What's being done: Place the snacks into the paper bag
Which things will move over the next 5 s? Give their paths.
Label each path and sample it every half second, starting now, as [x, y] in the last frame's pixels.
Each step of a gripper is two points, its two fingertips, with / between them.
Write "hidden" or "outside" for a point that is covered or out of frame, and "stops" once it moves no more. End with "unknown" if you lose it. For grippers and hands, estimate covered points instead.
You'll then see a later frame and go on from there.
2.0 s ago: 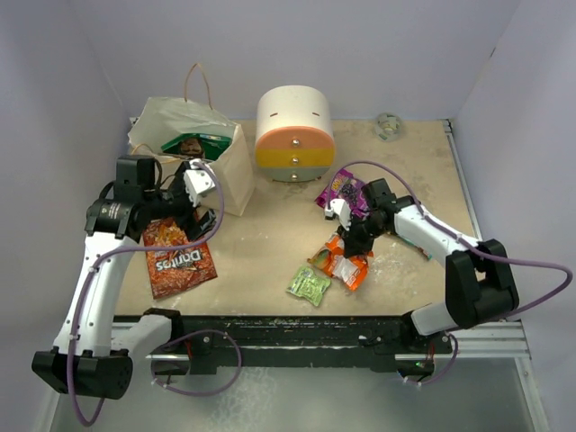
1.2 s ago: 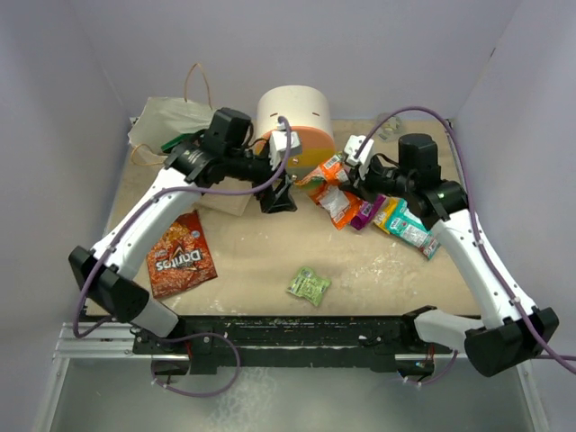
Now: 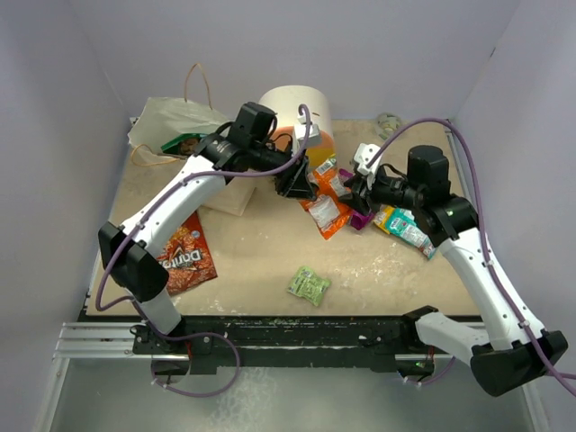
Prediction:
orange snack packet: [327, 198] [290, 185] [234, 137] [209, 117] [191, 111] [203, 133] [209, 143] [210, 148] [211, 150] hidden hidden
robot's left gripper: [316, 191]/[317, 197] [275, 178]/[276, 186] [213, 137]/[216, 147] [187, 116]/[190, 126] [172, 106]/[173, 116] [183, 129]/[182, 137] [190, 136]/[188, 144] [195, 151]/[194, 158] [195, 144]/[193, 156] [190, 122]/[190, 150] [175, 95]/[188, 136]
robot's right gripper: [337, 197]/[344, 183] [349, 212]/[357, 196] [355, 226]/[367, 207] [356, 226]/[370, 207] stops

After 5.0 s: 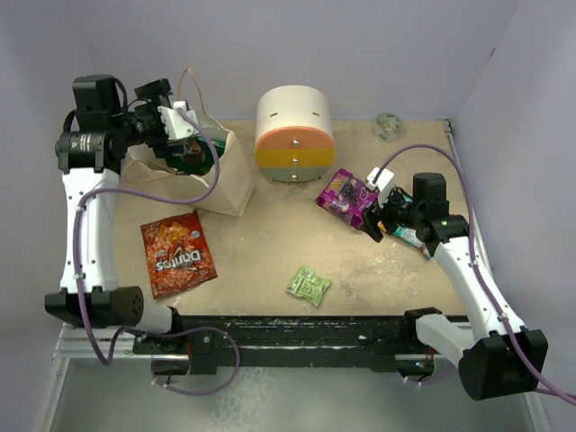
red Doritos bag: [178, 255] [178, 255] [178, 255] [178, 255] [178, 255] [178, 254] [176, 246] [176, 243] [184, 241] [191, 225] [203, 194]
robot's left gripper: [174, 95]/[188, 135] [149, 146]/[178, 178] [163, 244]/[183, 273] [175, 258]/[186, 287] [187, 264]/[192, 293] [187, 271]/[189, 289] [186, 279]/[186, 280] [185, 265]/[185, 265] [194, 248]/[194, 248] [196, 226]/[196, 226] [211, 183]/[211, 183]

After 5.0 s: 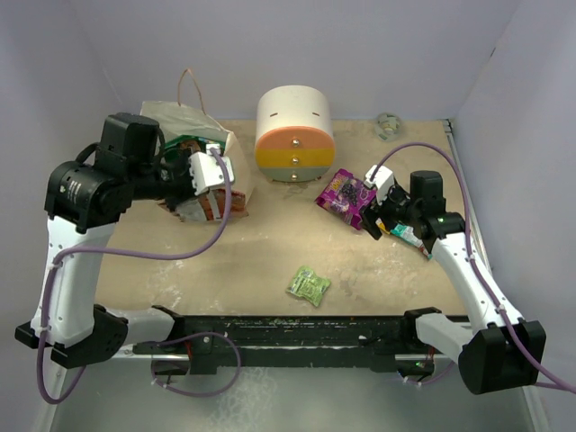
red Doritos bag: [203, 195] [214, 173] [198, 131] [187, 112] [185, 115] [180, 120] [186, 135] [187, 155] [177, 167] stops
robot's left gripper: [210, 188]/[210, 188] [216, 133]/[216, 133] [196, 78]/[196, 78] [186, 61]/[186, 61] [171, 61]/[171, 61] [177, 72]/[177, 72] [190, 97]/[190, 97] [193, 122]/[193, 123] [182, 118]/[186, 138] [164, 108]/[189, 141] [162, 135]/[192, 158]
robot's right gripper: [360, 223]/[377, 201] [360, 223]/[377, 201] [360, 223]/[377, 201] [360, 223]/[377, 201] [360, 223]/[378, 201] [360, 224]/[378, 202] [360, 224]/[378, 202] [361, 224]/[379, 202] [361, 224]/[379, 202] [362, 223]/[381, 202] [377, 224]/[398, 204]

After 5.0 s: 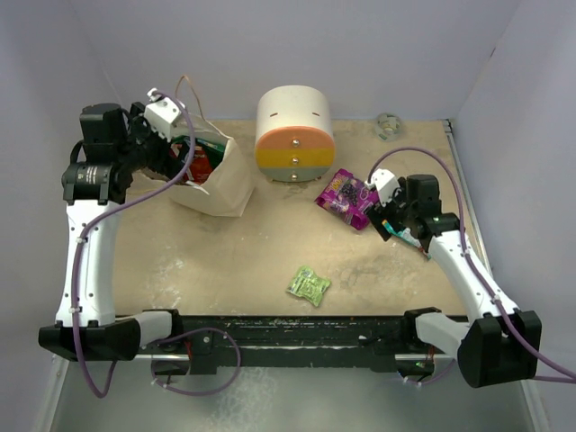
teal candy packet: [413, 229] [413, 229] [414, 229] [415, 229] [407, 225] [380, 215] [350, 211] [337, 211] [330, 211] [323, 213] [301, 198]
robot's left gripper: [162, 135]/[192, 158] [161, 148]/[193, 168] [162, 149]/[194, 169] [172, 155]/[201, 176] [206, 156]/[228, 185] [252, 171]/[262, 206] [296, 182]/[294, 217] [313, 179]/[308, 211] [316, 199]/[314, 209] [311, 206]/[311, 206] [280, 191]/[280, 191]
robot's right gripper: [377, 225]/[399, 204] [397, 244]/[416, 224] [405, 240]/[416, 227] [411, 230]/[411, 229] [406, 222]/[406, 221] [384, 211]/[384, 211] [351, 204]/[351, 204] [344, 205]/[344, 204] [342, 206]/[342, 205] [343, 215]/[345, 199] [352, 224]/[360, 204]

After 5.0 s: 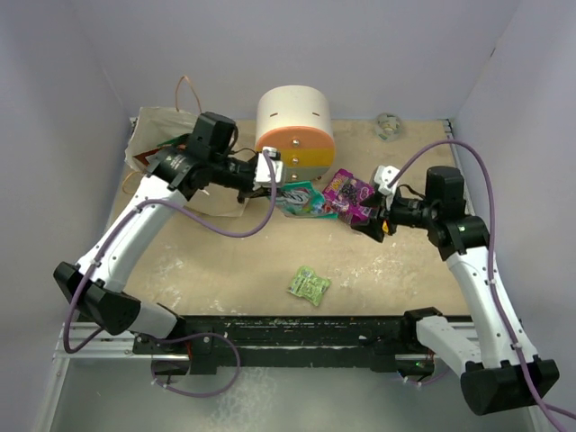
red Doritos bag: [174, 166] [174, 166] [174, 166] [174, 166] [174, 166] [177, 166] [178, 171] [178, 177] [178, 182] stops
teal candy packet: [304, 201] [252, 159] [219, 139] [195, 126] [188, 123] [193, 134] [191, 146] [186, 159] [180, 171] stops
robot's left gripper: [283, 194]/[283, 194] [230, 155]/[230, 155] [172, 133]/[172, 133] [163, 122]/[163, 122] [160, 111]/[160, 111] [171, 122]/[171, 122] [174, 129]/[174, 133] [171, 127]/[171, 129] [165, 117]/[173, 136] [161, 135]/[186, 161] [156, 143]/[188, 166]
robot's right gripper: [351, 224]/[360, 203] [353, 229]/[363, 209] [366, 224]/[380, 202] [367, 223]/[384, 200] [366, 225]/[384, 201] [366, 224]/[385, 200] [366, 224]/[385, 200] [366, 225]/[385, 200] [365, 224]/[384, 200] [367, 220]/[389, 197] [374, 214]/[399, 193]

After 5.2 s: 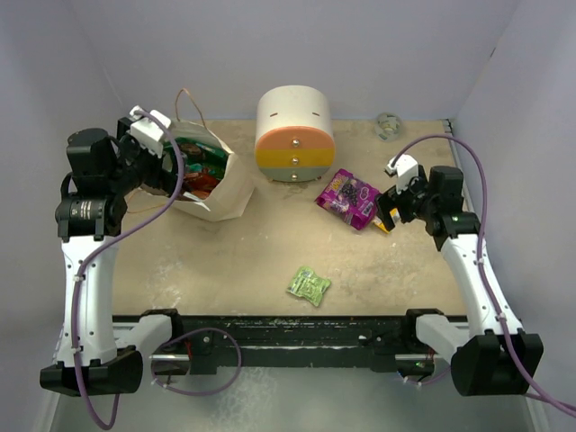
small yellow candy packet: [390, 218] [390, 218] [390, 218] [390, 218] hidden hidden hidden [349, 200] [300, 194] [285, 200] [284, 204]
robot's left gripper: [155, 144]/[189, 166] [156, 150]/[190, 171] [160, 154]/[193, 176] [161, 156]/[193, 179] [165, 159]/[196, 182] [169, 159]/[199, 183] [175, 160]/[203, 183] [210, 162]/[229, 193] [261, 173]/[261, 210] [272, 183]/[268, 211] [272, 196]/[271, 200]
robot's right gripper: [377, 212]/[404, 192] [377, 218]/[399, 200] [354, 217]/[369, 199] [358, 224]/[373, 206] [373, 232]/[385, 217] [382, 226]/[387, 220] [387, 225]/[389, 222] [354, 202]/[355, 199] [307, 202]/[306, 198] [295, 213]/[294, 209] [295, 213]/[294, 209]

